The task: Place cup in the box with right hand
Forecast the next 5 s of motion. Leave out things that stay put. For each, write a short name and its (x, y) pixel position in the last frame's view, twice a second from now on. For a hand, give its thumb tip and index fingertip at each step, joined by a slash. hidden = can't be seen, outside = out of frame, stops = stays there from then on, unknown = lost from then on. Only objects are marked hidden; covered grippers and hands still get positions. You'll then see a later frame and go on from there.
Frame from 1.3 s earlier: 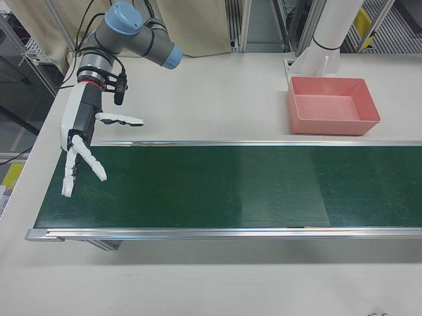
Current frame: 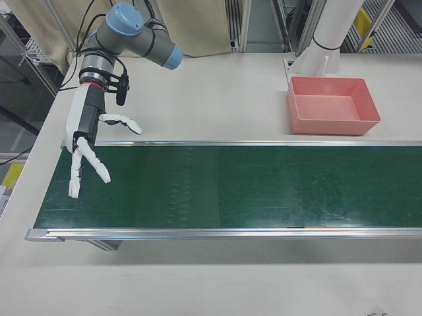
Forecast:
blue plastic cup: hidden hidden hidden hidden hidden (408, 174) (383, 174) (342, 174) (299, 174) (257, 173) (214, 173)
five-fingered robot hand: (141, 132)/(108, 182) (149, 126)/(113, 183) (172, 136)/(143, 192) (200, 151)/(180, 205) (212, 153)/(196, 206) (221, 151)/(209, 206) (226, 150)/(214, 205) (227, 150)/(216, 205) (229, 152)/(218, 204) (231, 153)/(222, 202) (233, 154)/(226, 200)

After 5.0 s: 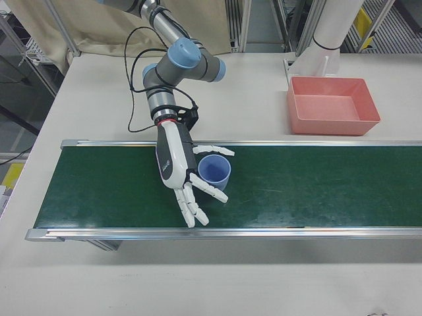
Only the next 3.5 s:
blue plastic cup: (214, 173) (224, 155) (244, 132) (290, 95) (335, 58) (327, 81) (313, 110) (324, 113)
five-fingered robot hand: (233, 154)/(226, 200) (237, 138)/(242, 177) (252, 116)/(267, 149) (294, 80)/(315, 107) (337, 43)/(363, 65) (350, 38)/(374, 60) (357, 39)/(379, 62) (352, 45)/(380, 61)

